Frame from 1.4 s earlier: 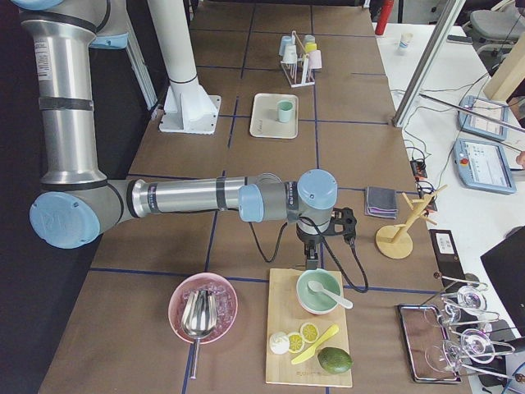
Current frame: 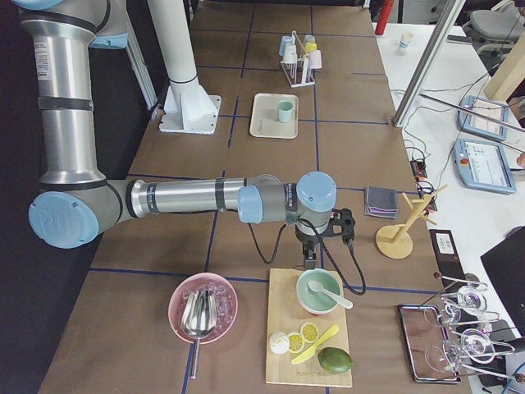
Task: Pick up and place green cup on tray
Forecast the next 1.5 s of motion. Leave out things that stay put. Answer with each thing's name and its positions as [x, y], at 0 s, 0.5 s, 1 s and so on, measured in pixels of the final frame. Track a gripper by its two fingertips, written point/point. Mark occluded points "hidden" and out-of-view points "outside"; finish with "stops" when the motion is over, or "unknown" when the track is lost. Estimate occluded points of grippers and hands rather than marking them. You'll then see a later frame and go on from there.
robot's right gripper: [306, 234]/[308, 263] [306, 236]/[307, 264] [302, 241]/[302, 270] [293, 250]/[291, 279]

